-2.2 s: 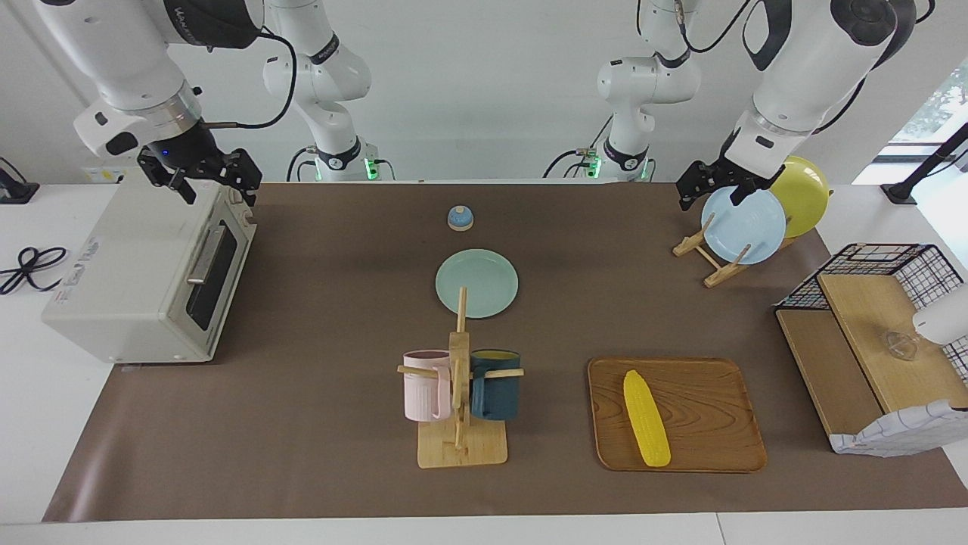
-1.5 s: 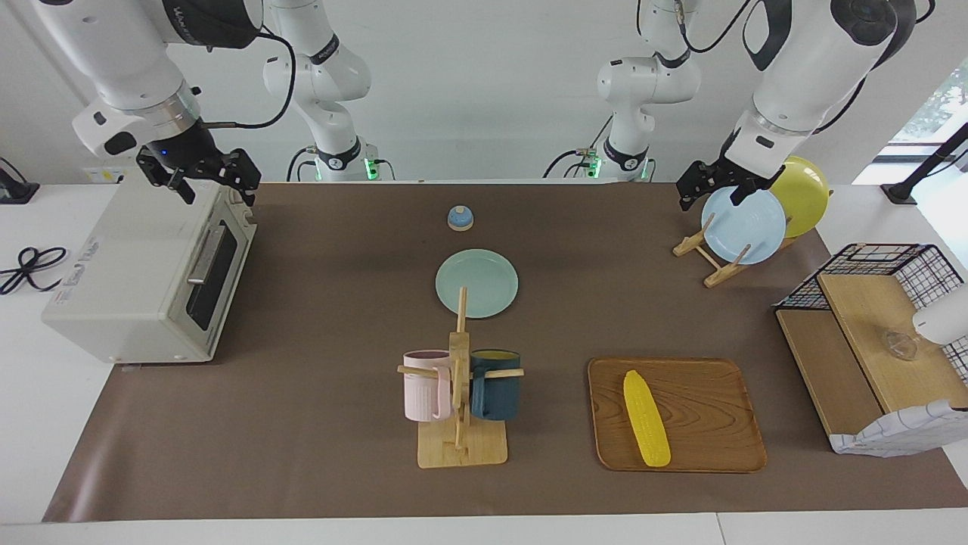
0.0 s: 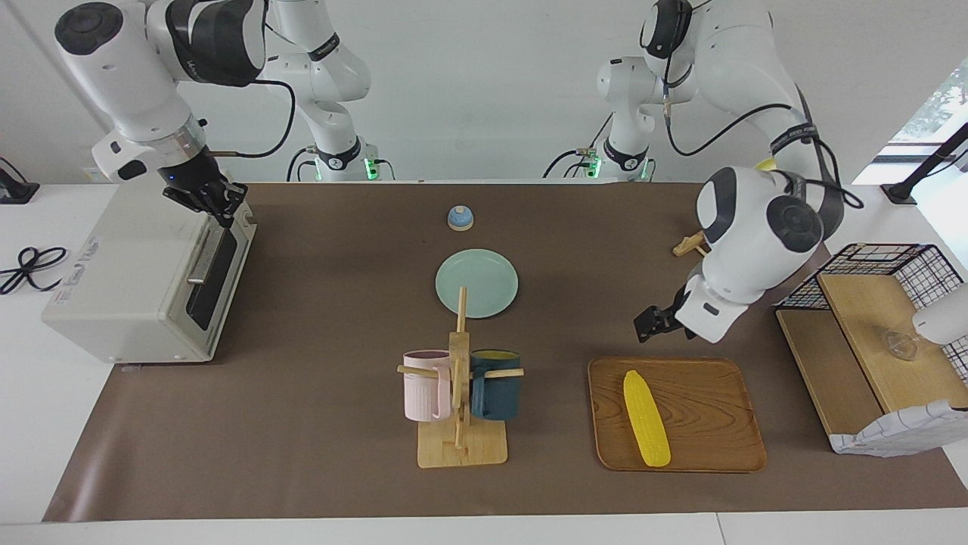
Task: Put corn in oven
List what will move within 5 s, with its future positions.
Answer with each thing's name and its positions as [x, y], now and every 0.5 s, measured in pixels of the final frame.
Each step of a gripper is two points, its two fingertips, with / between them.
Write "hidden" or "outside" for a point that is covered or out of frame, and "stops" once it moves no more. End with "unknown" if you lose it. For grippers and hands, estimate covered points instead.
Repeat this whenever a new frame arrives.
yellow corn cob: [646, 418] [646, 418] [646, 418] [648, 418] [652, 417] [657, 415] [629, 362] [567, 292] [480, 265] [473, 271] [475, 276]
toaster oven door: [215, 276] [215, 276] [215, 276] [215, 276] [217, 276] [221, 276] [233, 281] [247, 287] [258, 294] stops
robot's left gripper: [624, 358]/[667, 356] [628, 383]/[673, 382] [626, 406]/[670, 404] [636, 422]/[679, 418] [637, 422]/[672, 419] [645, 418]/[669, 416] [629, 358]/[653, 355] [519, 280]/[543, 277] [461, 263]/[483, 262] [456, 274]/[477, 273] [456, 276]/[481, 275]
robot's right gripper: [232, 232]/[232, 232] [225, 244]/[226, 244] [216, 249]/[216, 249] [205, 254]/[206, 254] [212, 255]/[212, 255] [233, 260]/[234, 260] [268, 275]/[268, 275] [289, 291]/[289, 291] [297, 299]/[298, 299] [304, 307]/[304, 307] [306, 309]/[306, 309]

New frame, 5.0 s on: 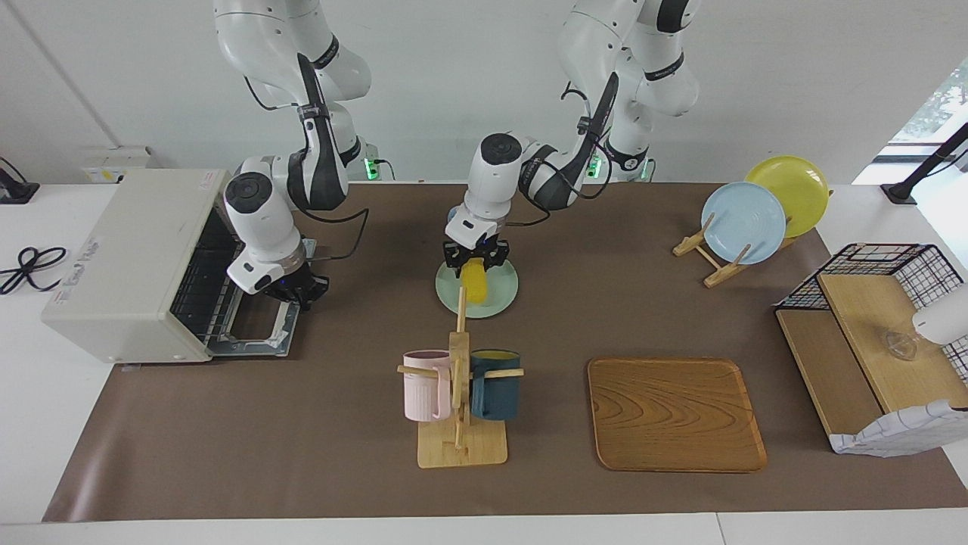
yellow corn cob: [475, 276] [481, 282] [481, 282] [481, 282] [478, 282] [478, 282] [478, 282] [478, 282] [478, 282] [468, 283] [425, 287]
light green plate: [476, 283] [476, 283] [476, 283] [476, 283] [476, 283] [476, 283] [476, 283] [476, 283] [476, 283] [467, 284] [427, 287]
robot's left gripper: [456, 276]/[480, 275] [480, 279]/[519, 274] [593, 264]/[634, 258] [655, 219]/[701, 215] [668, 182]/[715, 179] [671, 196]/[719, 194] [672, 200]/[720, 198] stops
robot's right gripper: [306, 309]/[306, 309] [311, 310]/[312, 310] [312, 316]/[331, 314] [320, 296]/[365, 290] [388, 268]/[435, 265] [494, 277]/[536, 276] [511, 279]/[550, 276] [500, 280]/[524, 277] [500, 280]/[517, 277] [505, 278]/[508, 278] [465, 283]/[466, 283]

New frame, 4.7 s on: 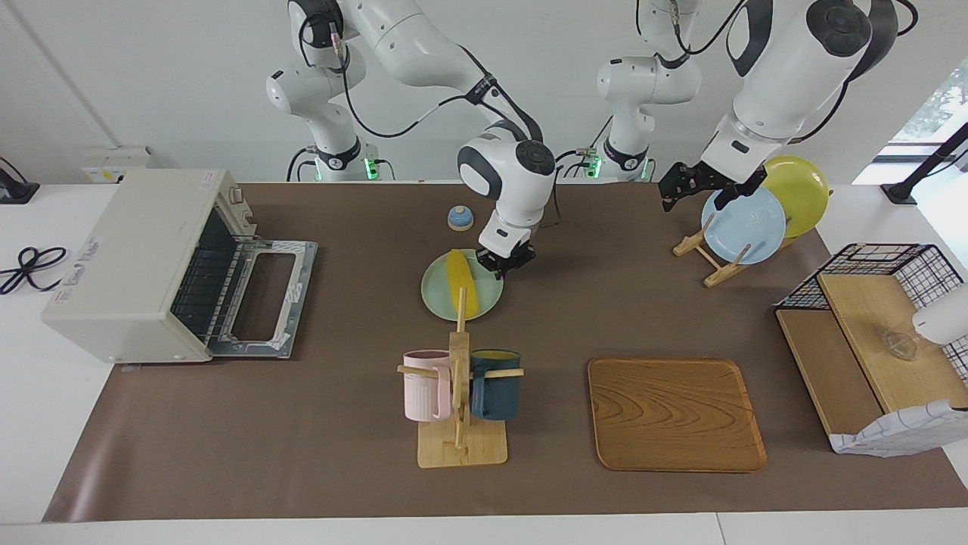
yellow corn cob: [461, 283] [397, 289] [314, 281] [233, 279] [217, 282] [205, 279] [204, 277] [205, 275] [212, 275] stops
light green plate: [461, 285] [402, 289] [320, 282] [239, 281] [223, 284] [213, 281] stops
robot's right gripper: [497, 279]/[498, 278] [422, 285]/[423, 286] [330, 273]/[331, 273] [282, 274]/[284, 274] [268, 278]/[270, 278] [254, 275]/[256, 274] [254, 272]/[255, 272] [254, 271]/[258, 271] [246, 271]/[262, 270] [238, 271]/[262, 268] [290, 271]/[304, 271]

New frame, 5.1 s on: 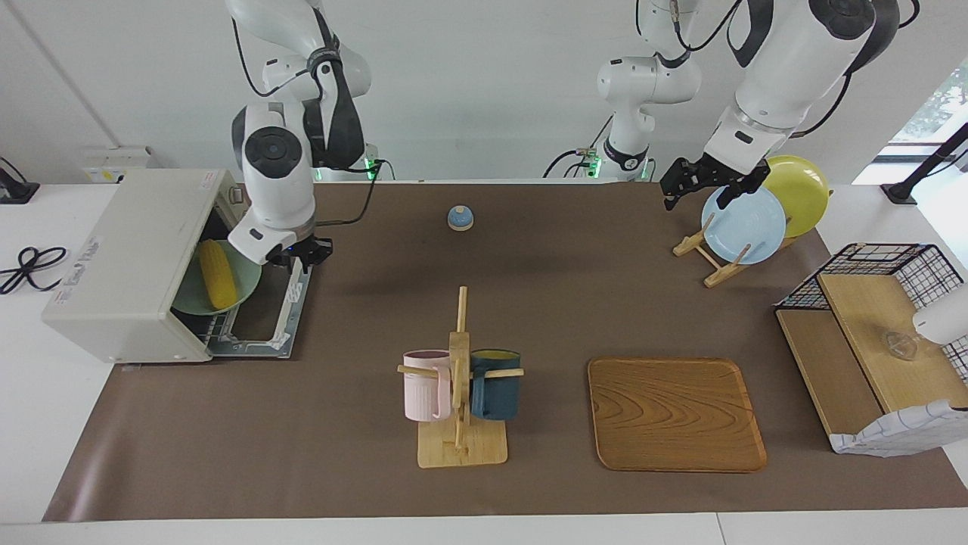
yellow corn cob: [216, 274] [216, 274] [216, 274] [216, 274] [216, 274] [216, 274] [190, 273] hidden hidden hidden hidden
light green plate: [215, 277] [215, 277] [215, 277] [215, 277] [215, 277] [214, 277] [189, 273] hidden hidden hidden hidden
toaster oven door: [265, 298] [265, 298] [265, 298] [265, 298] [265, 298] [264, 298] [233, 281] [215, 276] stops
robot's right gripper: [315, 274]/[320, 274] [330, 291]/[330, 291] [326, 294]/[327, 294] [312, 299]/[312, 299] [308, 300]/[308, 300] [304, 295]/[304, 295] [260, 269]/[260, 269] [207, 255]/[209, 255] [198, 247]/[206, 246] [201, 218]/[231, 214] [192, 210]/[245, 205]

